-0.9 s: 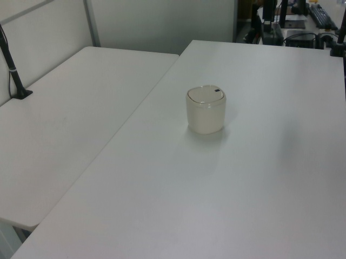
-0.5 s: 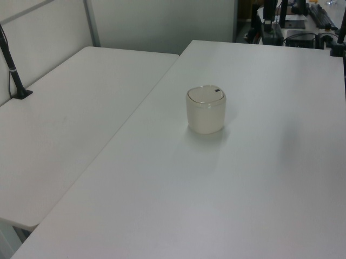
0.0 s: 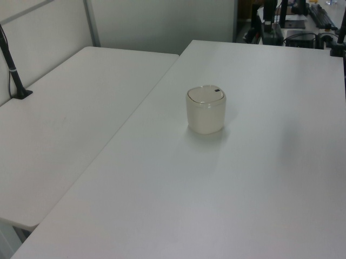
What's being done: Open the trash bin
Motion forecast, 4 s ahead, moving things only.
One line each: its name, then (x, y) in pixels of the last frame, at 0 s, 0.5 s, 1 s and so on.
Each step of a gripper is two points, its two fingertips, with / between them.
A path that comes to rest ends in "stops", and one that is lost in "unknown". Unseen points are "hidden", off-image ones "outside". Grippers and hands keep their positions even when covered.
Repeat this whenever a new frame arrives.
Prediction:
gripper: (271, 23)/(268, 32) (268, 32)/(267, 33) (246, 52)/(246, 52) (225, 77)/(225, 78) (213, 90)/(213, 90) (211, 91)/(211, 91) (230, 64)/(230, 65) (257, 36)/(256, 37) (264, 26)/(258, 36)

